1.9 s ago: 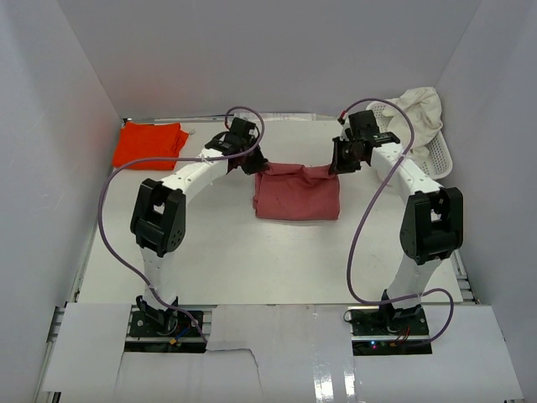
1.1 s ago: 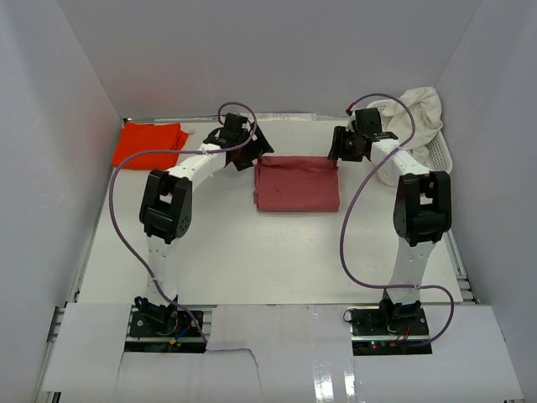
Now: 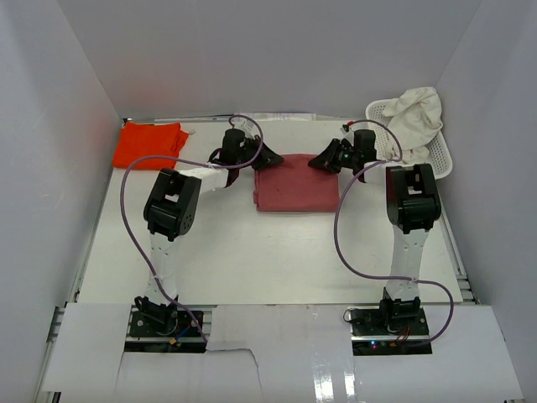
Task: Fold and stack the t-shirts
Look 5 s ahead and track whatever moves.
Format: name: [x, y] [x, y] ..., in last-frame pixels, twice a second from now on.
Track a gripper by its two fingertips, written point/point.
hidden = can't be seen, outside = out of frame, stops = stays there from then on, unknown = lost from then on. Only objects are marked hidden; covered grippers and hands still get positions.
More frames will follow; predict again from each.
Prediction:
robot's left gripper: [283, 160]/[283, 160] [272, 159]/[272, 159] [273, 157]/[273, 157] [267, 153]/[267, 153] [263, 169]/[263, 169] [267, 155]/[267, 155] [265, 161]/[265, 161] [264, 160]/[264, 160] [268, 172]/[268, 172] [270, 185]/[270, 185] [274, 179]/[274, 179]
robot's right gripper: [309, 163]/[309, 163] [312, 161]/[312, 161] [308, 159]/[308, 159] [306, 154]/[307, 154] [317, 170]/[317, 170] [315, 158]/[315, 158] [315, 169]/[315, 169] [317, 162]/[317, 162] [317, 187]/[317, 187] [317, 195]/[317, 195] [322, 195]/[322, 195]

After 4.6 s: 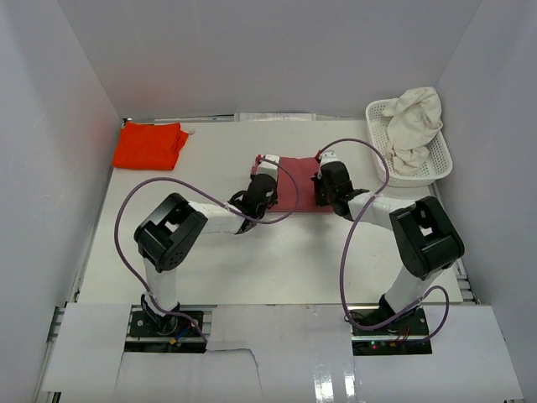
dusty pink t-shirt: [295, 185] [295, 185] [294, 185] [294, 186] [294, 186] [287, 179] [279, 170] [271, 161] [230, 147] [196, 138] [163, 128]
robot's left gripper: [271, 184]/[271, 184] [274, 182]/[274, 182] [276, 196]/[276, 196] [261, 176]/[280, 178] [239, 174]/[261, 170] [253, 185]/[273, 181] [268, 181]/[268, 181] [250, 147]/[250, 147] [204, 136]/[204, 136] [172, 122]/[172, 122] [146, 111]/[146, 111]
robot's right gripper: [317, 194]/[317, 194] [322, 198]/[322, 198] [321, 206]/[321, 206] [322, 190]/[324, 189] [324, 191]/[333, 190] [331, 189]/[342, 188] [332, 190]/[343, 189] [330, 193]/[341, 192] [329, 198]/[340, 197] [327, 204]/[338, 203] [324, 208]/[334, 207]

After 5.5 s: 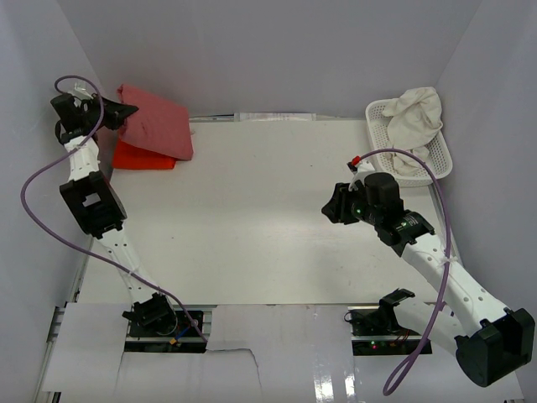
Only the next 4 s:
dusty pink t-shirt: [154, 124] [147, 125] [146, 130] [150, 137] [148, 139] stops
folded orange t-shirt: [149, 146] [145, 146] [142, 146] [141, 147] [138, 147] stops
robot's left gripper: [137, 108]/[137, 108] [128, 110]/[128, 110] [133, 109]/[133, 109] [126, 140]/[126, 140] [113, 131]/[116, 131] [93, 125]/[117, 120] [177, 120]/[203, 119] [158, 171]/[188, 162] [156, 192]/[185, 182]
robot's right gripper: [323, 209]/[332, 208] [322, 210]/[331, 208] [321, 210]/[330, 209] [312, 212]/[321, 210] [305, 212]/[312, 210] [303, 212]/[310, 209] [299, 202]/[313, 197] [302, 199]/[321, 189] [313, 198]/[335, 187]

